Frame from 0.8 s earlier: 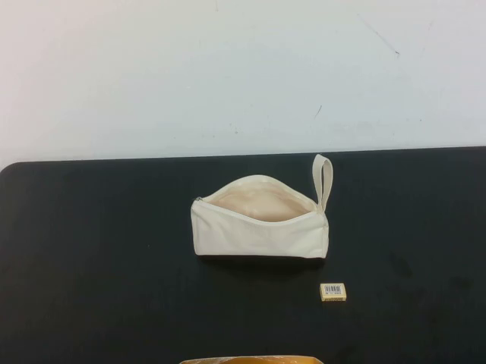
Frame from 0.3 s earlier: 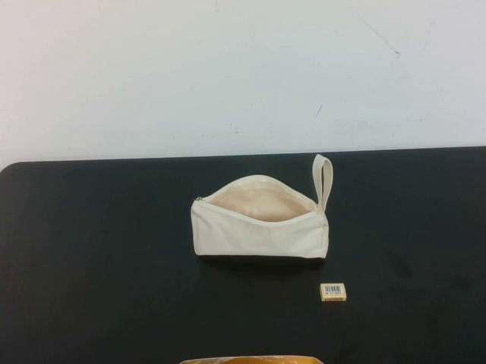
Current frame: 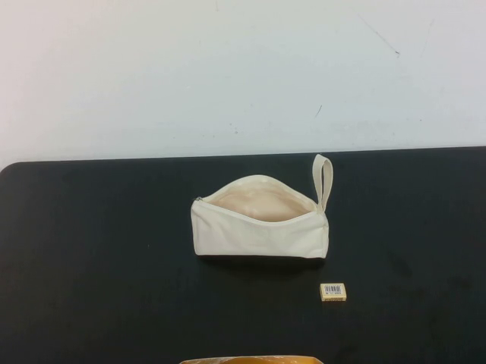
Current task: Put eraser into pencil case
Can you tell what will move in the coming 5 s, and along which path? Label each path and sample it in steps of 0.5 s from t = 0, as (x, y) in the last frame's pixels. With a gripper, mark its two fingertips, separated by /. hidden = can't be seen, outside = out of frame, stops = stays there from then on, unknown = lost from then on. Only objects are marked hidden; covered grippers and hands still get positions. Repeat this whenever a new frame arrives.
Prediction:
robot's right gripper: outside outside outside outside outside outside (386, 264)/(386, 264) (320, 281)/(354, 269) (312, 292)/(346, 283) (318, 295)/(338, 290) (327, 257)/(347, 249)

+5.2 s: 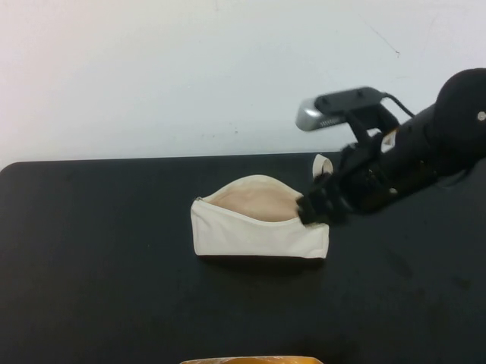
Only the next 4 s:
robot's right gripper: (305, 217)/(325, 210) (255, 185)/(273, 180) (253, 171)/(277, 168) (311, 119)/(311, 119) (463, 244)/(463, 244) outside outside outside outside

